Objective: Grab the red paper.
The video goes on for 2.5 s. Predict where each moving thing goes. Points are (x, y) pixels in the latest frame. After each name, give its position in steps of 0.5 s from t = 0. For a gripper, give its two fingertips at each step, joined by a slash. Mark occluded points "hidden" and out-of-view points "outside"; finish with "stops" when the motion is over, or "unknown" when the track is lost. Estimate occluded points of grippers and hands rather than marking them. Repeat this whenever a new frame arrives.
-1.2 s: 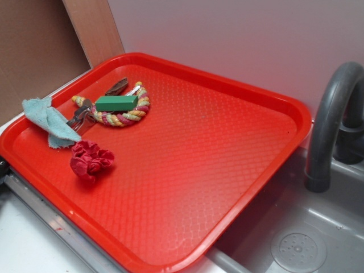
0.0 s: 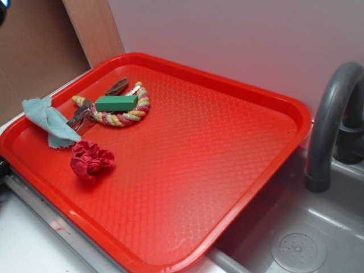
robot's right gripper: outside (42, 19)/(17, 45) (73, 80)/(33, 107) (92, 127)/(60, 155) (96, 145)/(72, 172) (86, 133)/(73, 155)

